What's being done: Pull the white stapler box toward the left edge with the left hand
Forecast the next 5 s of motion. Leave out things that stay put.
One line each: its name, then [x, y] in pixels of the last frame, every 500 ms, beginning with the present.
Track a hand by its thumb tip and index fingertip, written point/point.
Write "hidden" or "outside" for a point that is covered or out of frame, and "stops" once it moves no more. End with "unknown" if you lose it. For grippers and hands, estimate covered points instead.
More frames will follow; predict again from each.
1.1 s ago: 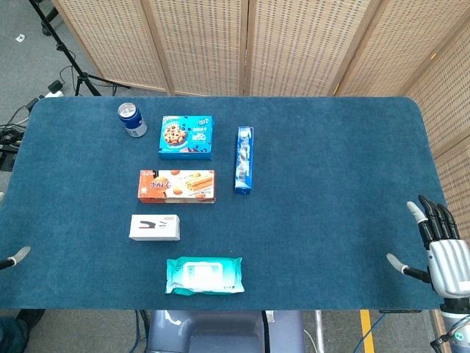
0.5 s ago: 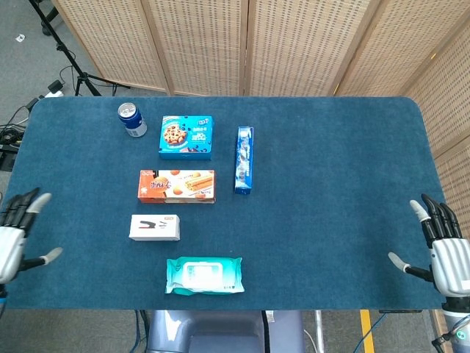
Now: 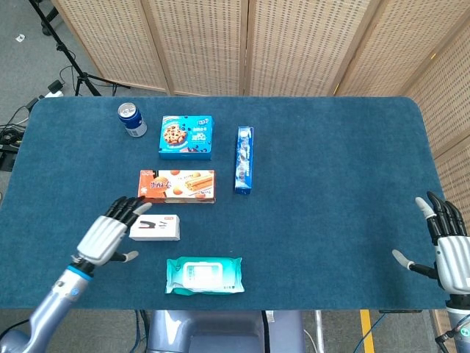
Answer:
white stapler box: [154, 227] [154, 227] [143, 229] [111, 234] [85, 247] [77, 250] [76, 245] [76, 243] [74, 242] [72, 247] [71, 257]
left robot hand: [137, 253]/[151, 204] [156, 250]/[167, 203] [145, 246]/[153, 218] [111, 247]/[117, 227] [84, 257]/[94, 231] [78, 256]/[95, 215] [69, 253]/[84, 205] [73, 255]/[84, 208] [78, 254]/[86, 222] [76, 258]/[87, 234] [75, 265]/[90, 242]

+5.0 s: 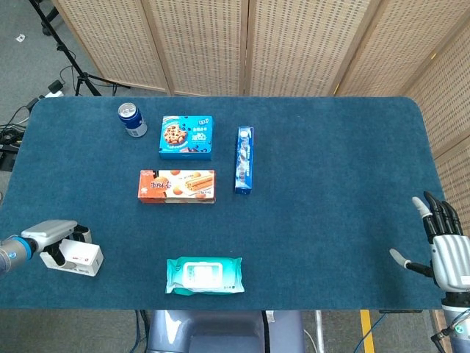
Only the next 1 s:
white stapler box: [71, 257] [81, 249] [84, 239]
left robot hand: [75, 265]/[90, 242] [83, 253]/[101, 225] [81, 237]/[93, 194]

